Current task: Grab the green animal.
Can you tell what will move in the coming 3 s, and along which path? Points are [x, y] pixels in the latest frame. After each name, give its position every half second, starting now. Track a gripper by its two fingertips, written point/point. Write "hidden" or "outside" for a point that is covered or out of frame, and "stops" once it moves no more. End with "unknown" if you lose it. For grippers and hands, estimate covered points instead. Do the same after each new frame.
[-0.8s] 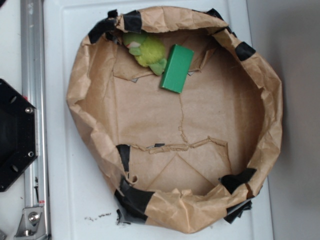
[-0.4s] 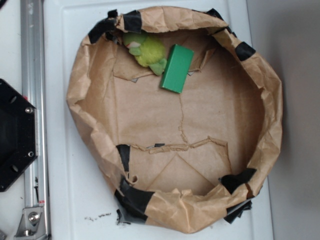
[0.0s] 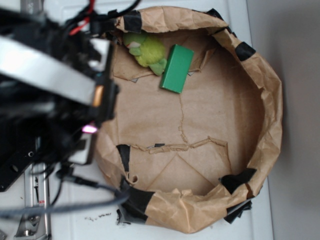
black robot gripper: [85, 149]/[102, 56] [125, 116]/[141, 45] [130, 97]/[156, 38] [128, 84]/[159, 31] [130, 71]/[161, 25] [136, 58]/[152, 38] [134, 61]/[150, 40]

